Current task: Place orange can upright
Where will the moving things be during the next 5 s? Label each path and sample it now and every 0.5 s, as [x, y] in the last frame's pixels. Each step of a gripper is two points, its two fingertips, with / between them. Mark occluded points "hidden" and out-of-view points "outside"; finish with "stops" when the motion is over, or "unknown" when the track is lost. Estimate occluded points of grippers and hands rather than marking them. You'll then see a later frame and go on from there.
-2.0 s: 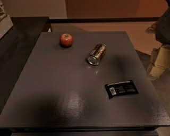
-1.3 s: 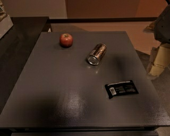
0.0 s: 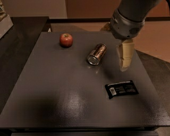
robot gripper: [101, 30]/[123, 70] [90, 33]/[120, 68] [80, 37]/[117, 65] [79, 35]/[116, 63] [80, 34]/[116, 59] [82, 35]/[115, 57] [85, 39]/[116, 58] [87, 43]/[114, 59] [91, 50]/[108, 59] [89, 49]/[105, 56] [87, 47]/[103, 54]

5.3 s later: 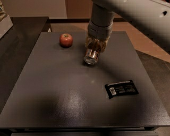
orange soda can: [93, 52] [92, 49] [91, 46] [90, 44] [91, 42] [90, 42] [89, 43] [89, 43] [88, 43] stops
robot gripper: [86, 46]/[102, 52] [84, 43]/[100, 48] [82, 40]/[99, 44] [81, 38]/[98, 42] [82, 38]/[98, 41] [81, 38]/[96, 40] [80, 39]/[94, 39] [80, 40]/[93, 38] [80, 41]/[92, 37] [79, 41]/[91, 36] [79, 42]/[91, 35]

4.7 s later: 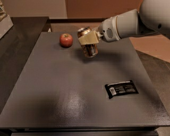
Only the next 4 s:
orange soda can: [88, 42] [89, 43] [91, 44] [95, 46] [96, 48] [96, 49] [95, 51] [95, 52] [95, 53]
robot gripper: [79, 41]/[91, 36] [81, 42]/[91, 35] [84, 44]/[93, 35] [89, 46]/[97, 37] [90, 48]/[98, 38] [90, 50]/[98, 40] [90, 51]/[97, 41] [90, 52]/[97, 42] [90, 54]/[97, 43]

